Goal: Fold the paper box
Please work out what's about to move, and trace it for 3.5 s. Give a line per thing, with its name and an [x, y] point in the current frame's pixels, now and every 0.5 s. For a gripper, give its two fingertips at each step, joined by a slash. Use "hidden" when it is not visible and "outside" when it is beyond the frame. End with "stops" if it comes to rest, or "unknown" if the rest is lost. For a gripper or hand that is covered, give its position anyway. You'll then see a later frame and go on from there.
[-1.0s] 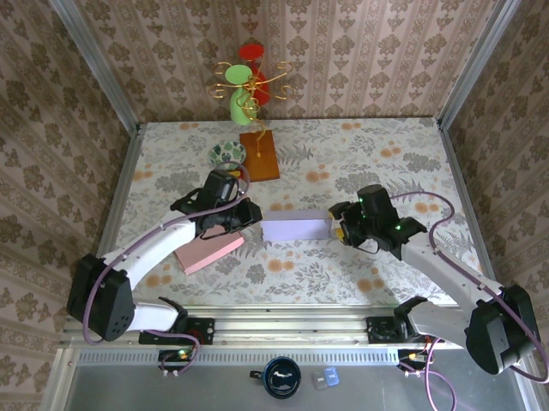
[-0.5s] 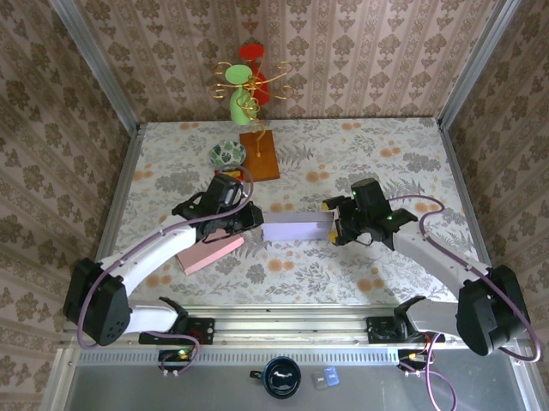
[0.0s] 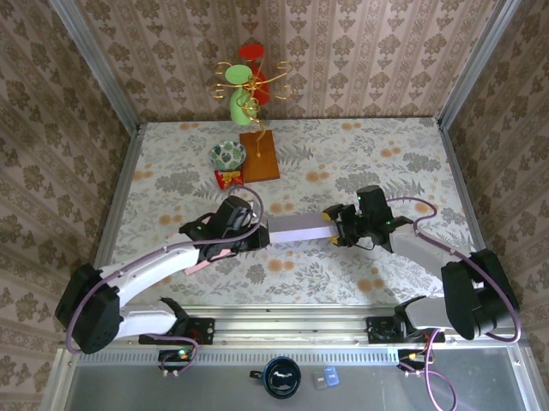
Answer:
robot's left gripper: [263, 238]/[268, 238] [262, 242]/[269, 241] [215, 201]/[242, 191] [154, 205]/[185, 191] [153, 212]/[182, 205] [159, 202]/[188, 199] [158, 197]/[188, 193] [159, 198]/[189, 194]
robot's right gripper: [323, 216]/[328, 233] [338, 232]/[350, 249] [369, 197]/[397, 211] [395, 214]/[429, 224] [375, 205]/[407, 208] [373, 198]/[404, 201] [374, 185]/[404, 189] [373, 186]/[403, 190]

